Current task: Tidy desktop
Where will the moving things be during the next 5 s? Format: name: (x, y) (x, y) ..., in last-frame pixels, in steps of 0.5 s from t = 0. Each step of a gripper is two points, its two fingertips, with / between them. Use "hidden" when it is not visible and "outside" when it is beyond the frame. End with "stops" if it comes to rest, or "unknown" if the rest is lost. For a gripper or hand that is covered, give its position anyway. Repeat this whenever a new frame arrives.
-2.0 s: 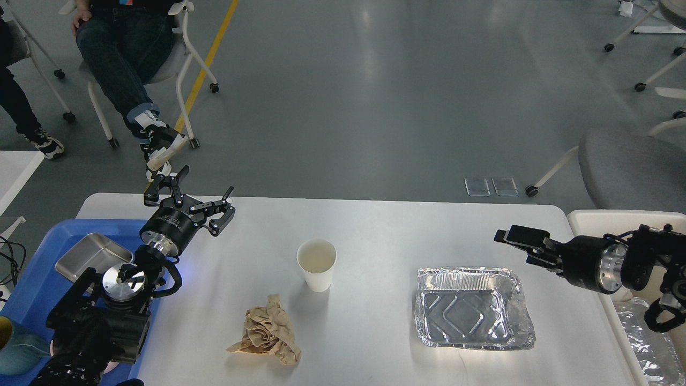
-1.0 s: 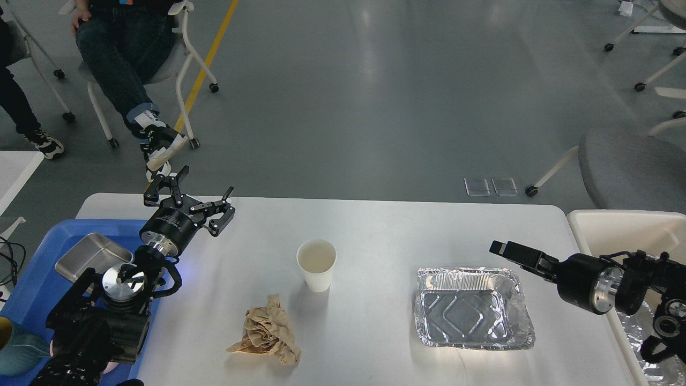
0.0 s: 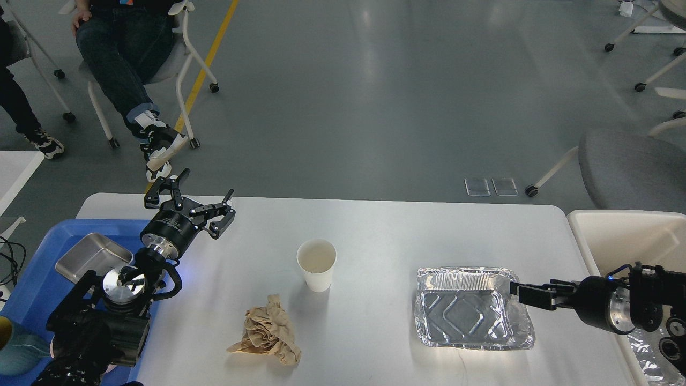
aluminum foil tray: (474, 308) (474, 308) (474, 308) (474, 308) (470, 308) (465, 309) (465, 302) (466, 290) (437, 281) (411, 280) (410, 283)
robot's left gripper: (194, 172)/(233, 191) (191, 177)/(231, 196) (187, 181)/(226, 199) (187, 180)/(226, 199) (182, 186)/(222, 204) (178, 186)/(218, 204) (174, 183)/(213, 203) (174, 177)/(214, 196) (173, 179)/(213, 198) (173, 179)/(213, 198) (166, 173)/(207, 192)
robot's right gripper: (505, 281)/(542, 278) (487, 292)/(523, 293) (488, 296)/(523, 296) (489, 302)/(525, 302) (492, 305)/(508, 305) (502, 308)/(502, 308) (509, 303)/(509, 303) (511, 288)/(511, 288) (483, 285)/(483, 285) (452, 276)/(452, 276) (453, 278)/(453, 278)

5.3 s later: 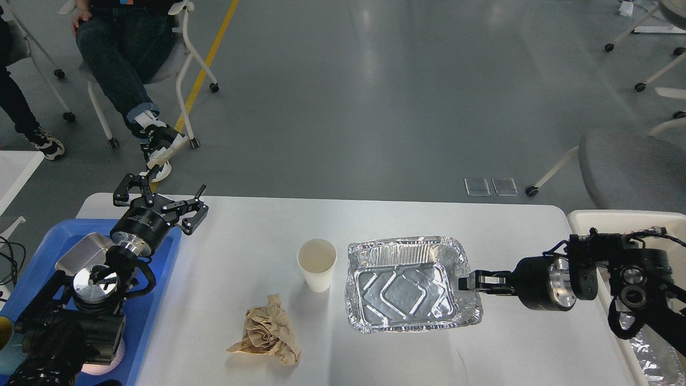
aluminum foil tray: (412, 284) (419, 284) (417, 285) (410, 280) (408, 276) (405, 271) (403, 269) (403, 272) (403, 277) (400, 282) (399, 285)
robot's left gripper: (159, 158)/(202, 177) (95, 134)/(143, 160) (99, 148)/(129, 186) (64, 134)/(44, 172) (29, 171)/outside (16, 144)/outside (131, 173)/(90, 189) (233, 204)/(196, 218) (287, 222)/(251, 236) (315, 241)/(280, 254) (309, 252)/(287, 259)
robot's right gripper: (456, 280)/(456, 280) (463, 279)/(463, 279) (462, 277)/(462, 277) (452, 274)/(452, 274) (451, 267)/(451, 267) (450, 264)/(450, 264) (447, 264)/(447, 264) (448, 270)/(448, 270) (447, 274)/(447, 274) (443, 279)/(443, 279) (443, 281)/(443, 281)

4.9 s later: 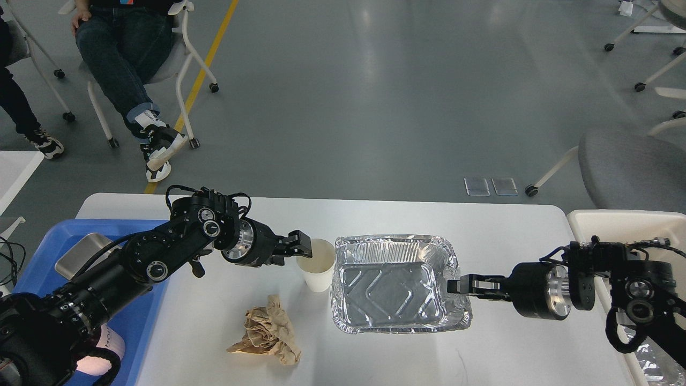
aluminum foil tray: (399, 284) (399, 288) (393, 289) (376, 290) (371, 290) (369, 284) stops
white paper cup: (317, 265) (315, 261) (314, 229) (323, 158) (398, 171) (410, 190) (402, 213) (394, 237) (389, 252) (402, 261) (406, 264)
robot's left gripper: (308, 249)/(285, 256) (302, 256)/(302, 256) (264, 216)/(264, 216) (304, 142)/(304, 142) (398, 167)/(397, 167) (394, 181)/(393, 182) (377, 205)/(375, 205) (379, 228)/(376, 228) (385, 237)/(362, 237) (398, 217)/(356, 219) (381, 153)/(341, 168)
robot's right gripper: (443, 280)/(443, 280) (443, 285)/(443, 285) (439, 288)/(439, 288) (418, 287)/(418, 287) (412, 285)/(412, 285) (414, 282)/(414, 282) (415, 276)/(415, 276) stops

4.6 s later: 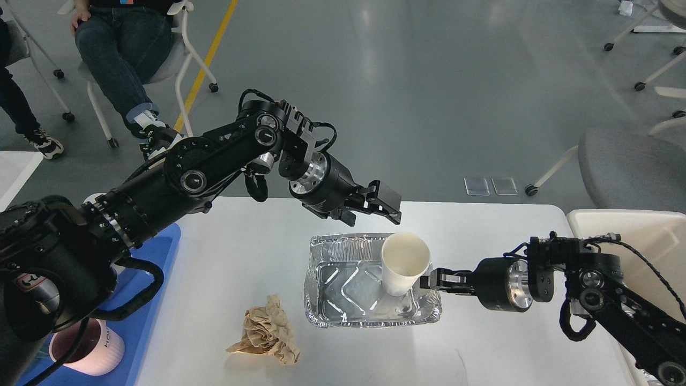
robot's left gripper: (399, 210)/(357, 214) (368, 145)/(330, 162) (263, 77)/(251, 111) (120, 131)/(107, 160) (9, 195)/outside outside (183, 200)/(149, 214) (249, 276)/(212, 280) (275, 309)/(237, 309) (272, 319)/(233, 320) (269, 322)/(236, 323)

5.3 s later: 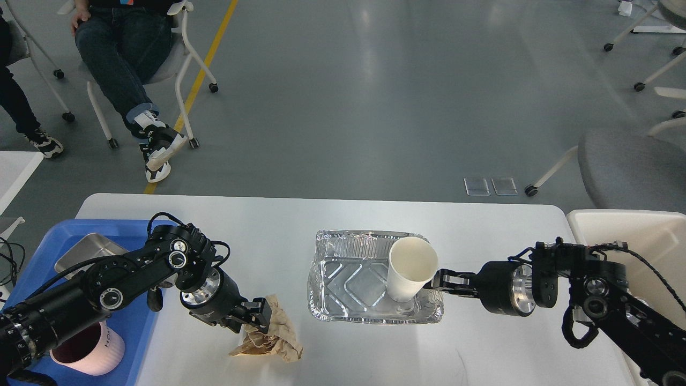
robot's left gripper: (258, 324)/(251, 324) (247, 319)/(247, 319) (230, 271)/(230, 271) (228, 230)/(217, 234) (202, 132)/(199, 165) (113, 143)/(112, 174) outside outside (100, 189)/(59, 202) (243, 243)/(206, 243) (275, 295)/(238, 288)

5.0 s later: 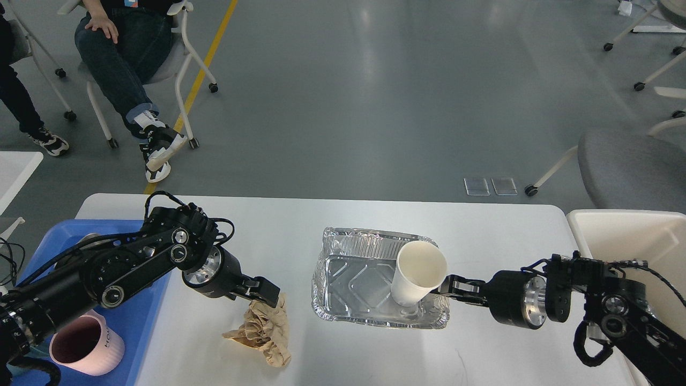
crumpled brown paper: (264, 330) (262, 330) (260, 330) (251, 327) (249, 262) (303, 172) (368, 193) (372, 212) (374, 208) (377, 205) (363, 201)
robot's left gripper: (276, 295)/(238, 289) (288, 317)/(251, 310) (265, 320)/(255, 318) (256, 318)/(256, 318) (249, 239)/(249, 239) (290, 151)/(290, 151) (368, 181)/(368, 181) (373, 201)/(373, 201) (375, 192)/(375, 192) (384, 197)/(382, 197) (366, 192)/(364, 192)

